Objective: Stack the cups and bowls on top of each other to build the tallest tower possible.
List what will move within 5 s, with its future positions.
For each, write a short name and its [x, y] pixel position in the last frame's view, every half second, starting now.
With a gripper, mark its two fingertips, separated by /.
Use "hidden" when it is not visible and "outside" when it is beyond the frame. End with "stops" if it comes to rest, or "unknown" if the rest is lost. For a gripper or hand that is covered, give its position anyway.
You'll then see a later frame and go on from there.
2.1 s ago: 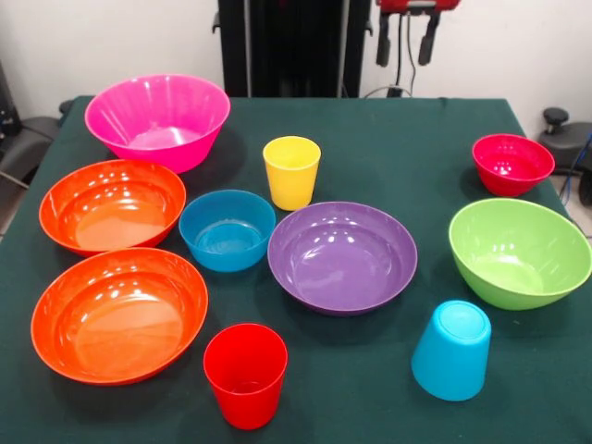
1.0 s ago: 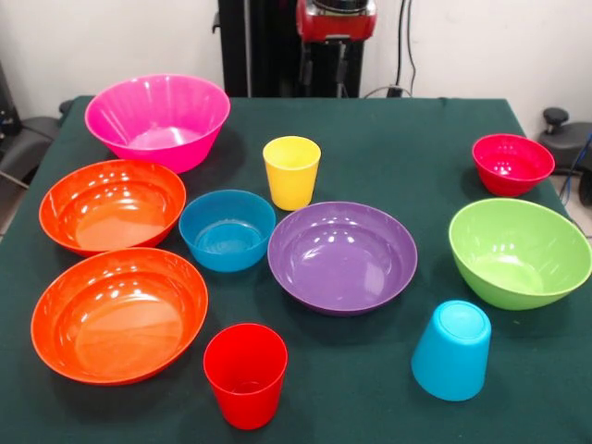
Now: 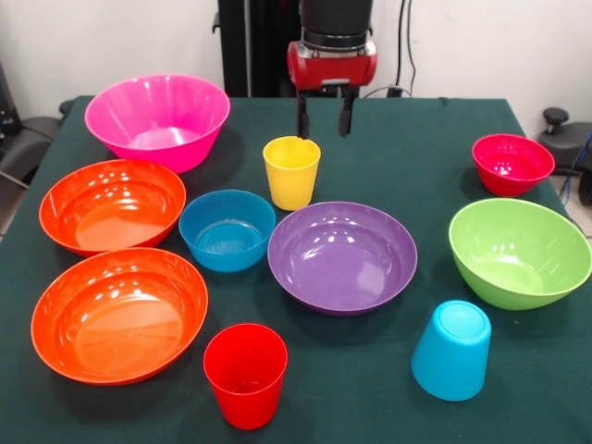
yellow cup: [291, 173] [291, 173] [291, 173] [292, 172] [294, 168] [293, 166] [292, 166] [296, 168] [298, 167] [292, 164] [284, 161]
gripper: [342, 135]/[312, 137] [344, 143]/[314, 146] [343, 147]/[314, 150] [334, 146]/[306, 149] [328, 145]/[301, 148] [327, 146]/[300, 149] [325, 148]/[298, 151] [322, 151]/[295, 154] [324, 158]/[297, 162] [313, 165]/[309, 165] [312, 164]/[312, 164]

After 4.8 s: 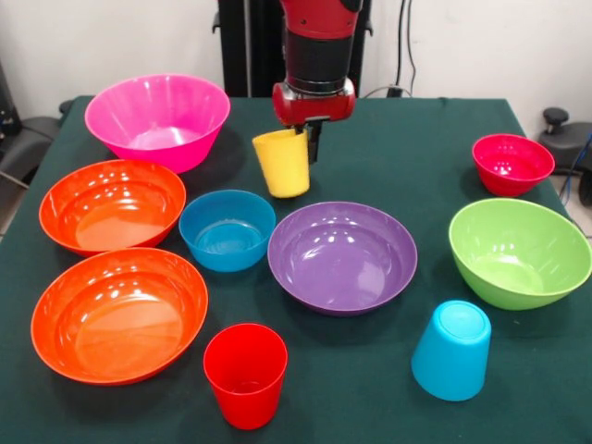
yellow cup: [282, 163] [289, 155] [306, 135] [341, 174] [338, 202] [327, 205] [332, 204] [334, 196] [333, 186] [339, 172] [339, 150]
purple bowl: [342, 258] [342, 258] [342, 258] [343, 251] [343, 245] [343, 245] [343, 245] [343, 244] [344, 237] [343, 227] [341, 212]
gripper: [309, 164]/[309, 164] [314, 160]/[314, 160] [328, 136]/[328, 136] [365, 166]/[365, 166] [367, 199]/[367, 199] [352, 209]/[352, 209] [356, 209]/[356, 209] [360, 204]/[360, 204] [353, 192]/[353, 192] [362, 182]/[362, 182] [364, 161]/[364, 161]

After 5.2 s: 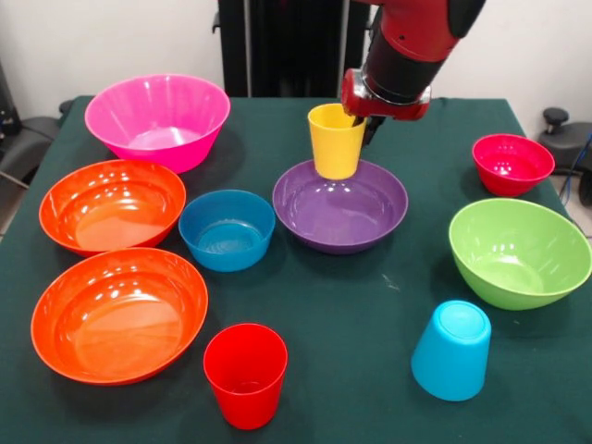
yellow cup: [337, 141] [333, 122] [328, 115] [329, 120] [329, 128] [328, 139] [327, 156] [329, 169] [333, 175] stops
gripper: [358, 141]/[358, 141] [353, 126]/[353, 126] [350, 123]/[350, 123] [352, 131]/[352, 131] [352, 137]/[352, 137] [349, 156]/[349, 156] [349, 171]/[349, 171] [352, 183]/[352, 183] [356, 186]/[356, 186] stops

